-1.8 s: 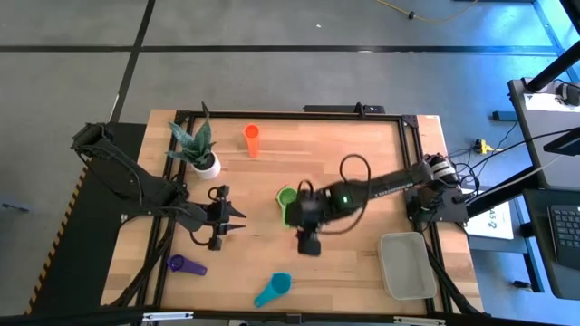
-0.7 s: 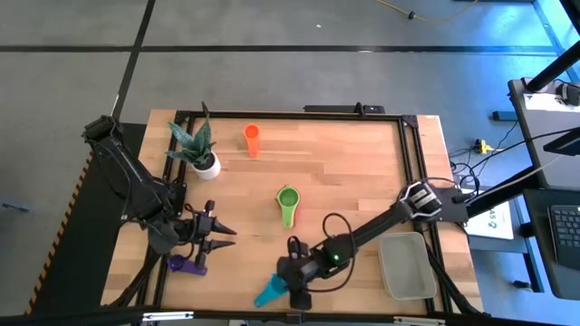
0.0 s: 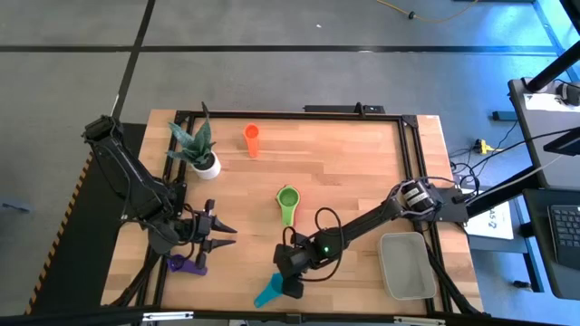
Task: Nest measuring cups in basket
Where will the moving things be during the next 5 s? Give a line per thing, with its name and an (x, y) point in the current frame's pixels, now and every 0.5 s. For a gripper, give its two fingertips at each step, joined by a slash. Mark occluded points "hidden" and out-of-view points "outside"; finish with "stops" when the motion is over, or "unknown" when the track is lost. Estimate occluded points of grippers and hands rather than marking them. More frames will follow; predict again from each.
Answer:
blue measuring cup: (275, 288) (277, 287) (280, 286) (283, 265) (286, 229) (288, 201) stops
robot's right gripper: (283, 278)/(285, 268) (280, 281)/(282, 271) (286, 279)/(286, 278) (286, 231)/(286, 230) (284, 192)/(284, 192) (284, 185)/(284, 184) (284, 188)/(284, 187) (281, 187)/(281, 186) (282, 194)/(281, 192) stops

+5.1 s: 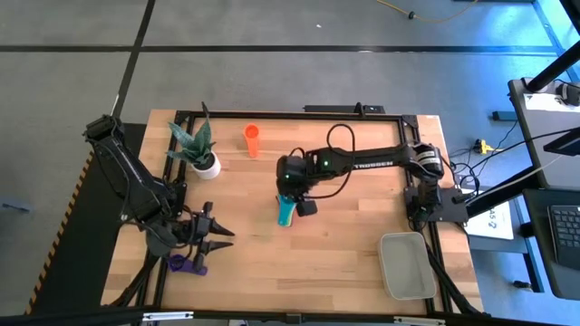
orange measuring cup: (252, 139) (252, 139) (252, 139) (252, 139) (252, 139) (252, 139) (252, 139) (252, 139) (252, 139) (251, 146) (267, 151)
robot's left gripper: (235, 236)/(234, 245) (238, 232)/(237, 240) (243, 220)/(244, 227) (252, 189)/(254, 197) (254, 134)/(257, 141) (248, 121)/(252, 126) (247, 123)/(251, 128) (246, 124)/(250, 129) (247, 128)/(251, 132) (251, 136)/(251, 137) (267, 143)/(267, 143)
robot's right gripper: (290, 200)/(288, 192) (266, 208)/(264, 200) (267, 146)/(268, 139) (287, 164)/(287, 157) (305, 179)/(304, 171) (326, 197)/(325, 190) (330, 199)/(329, 191) (332, 200)/(332, 192) (332, 200)/(331, 193) (332, 200)/(331, 193) (329, 190)/(328, 183)

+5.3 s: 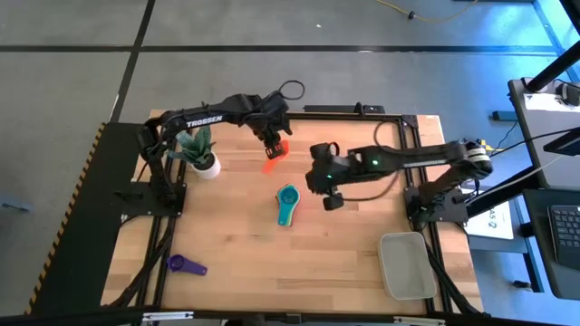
orange measuring cup: (277, 155) (290, 174) (293, 187) (291, 187) (289, 187) (288, 185) (287, 182) (288, 182) (289, 189) (285, 194) (282, 197)
robot's left gripper: (279, 144)/(280, 144) (298, 165)/(298, 165) (300, 175)/(300, 175) (301, 175)/(301, 175) (303, 179)/(303, 179) (302, 181)/(302, 181) (302, 174)/(301, 176) (300, 171)/(300, 175) (290, 153)/(290, 158) (285, 171)/(283, 177) (279, 187)/(276, 193)
robot's right gripper: (310, 185)/(308, 176) (308, 188)/(303, 181) (307, 188)/(302, 181) (304, 188)/(303, 187) (302, 193)/(301, 191) (300, 189)/(299, 189) (299, 185)/(299, 185) (300, 187)/(300, 187) (302, 195)/(302, 195) (298, 203)/(298, 203) (294, 204)/(294, 204)

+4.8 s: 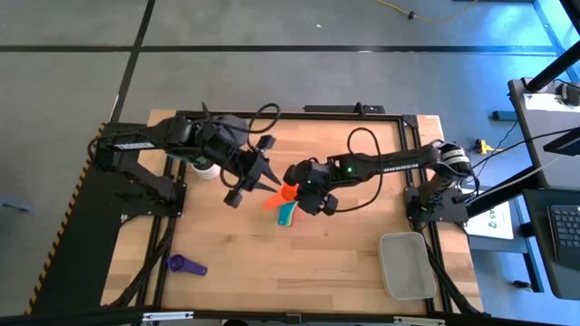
robot's left gripper: (281, 185)/(278, 191) (278, 188)/(275, 194) (277, 189)/(273, 195) (276, 189)/(273, 194) (272, 174)/(270, 180) (266, 178)/(266, 182) (262, 193)/(262, 195) (266, 200)/(266, 200) (273, 203)/(273, 204) (276, 209)/(276, 209) (264, 202)/(264, 203)
robot's right gripper: (295, 200)/(295, 200) (293, 204)/(293, 204) (294, 202)/(294, 202) (299, 203)/(296, 200) (298, 200)/(293, 195) (314, 205)/(313, 198) (313, 222)/(312, 215) (302, 227)/(300, 220) (294, 223)/(292, 217) (289, 219)/(288, 212) (298, 223)/(296, 215)

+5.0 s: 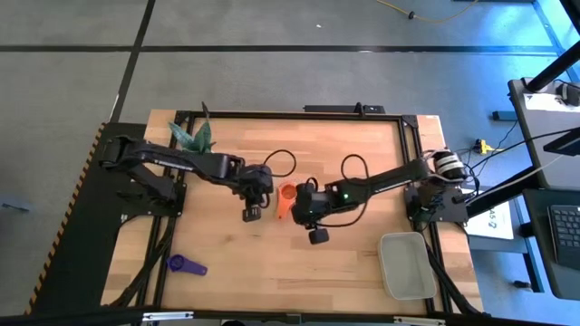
purple measuring cup: (185, 265) (185, 265) (185, 265) (185, 265) (185, 265) (185, 265) (208, 254) (230, 244) (253, 233) (262, 226) (268, 220)
robot's left gripper: (264, 202)/(264, 203) (222, 220)/(223, 223) (201, 252)/(202, 259) (189, 255)/(189, 263) (185, 253)/(184, 260) (181, 251)/(179, 258) (190, 253)/(189, 254) (227, 233)/(227, 233) (250, 215)/(250, 216) (261, 210)/(261, 210) (267, 204)/(267, 205)
robot's right gripper: (298, 223)/(296, 215) (289, 234)/(286, 226) (303, 232)/(301, 225) (307, 243)/(305, 236) (312, 256)/(311, 248) (310, 254)/(310, 246) (310, 253)/(310, 245) (303, 246)/(304, 238) (277, 239)/(277, 232) (273, 232)/(274, 226) (272, 228)/(273, 223)

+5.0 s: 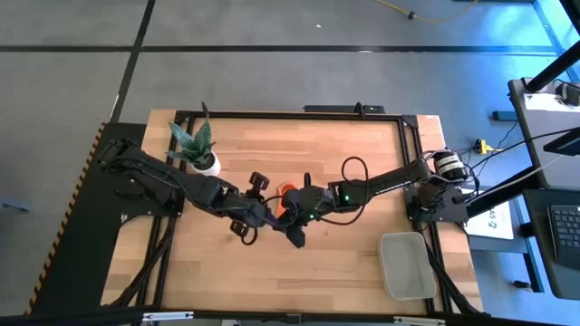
purple measuring cup: (268, 220) (267, 217) (264, 210) (278, 192) (291, 180) (290, 191) (290, 196) stops
robot's left gripper: (267, 204)/(267, 205) (268, 204)/(267, 208) (258, 195)/(256, 201) (247, 180)/(247, 187) (244, 193)/(244, 200) (248, 195)/(247, 201) (248, 195)/(247, 201) (248, 195)/(247, 202) (248, 196)/(248, 203) stops
robot's right gripper: (272, 228)/(273, 223) (275, 225)/(275, 225) (274, 221)/(274, 221) (270, 205)/(270, 205) (291, 193)/(291, 193) (290, 202)/(290, 202) (289, 206)/(289, 206) (288, 209)/(290, 209) (288, 212)/(291, 209) (283, 218)/(287, 213) (282, 219)/(286, 214)

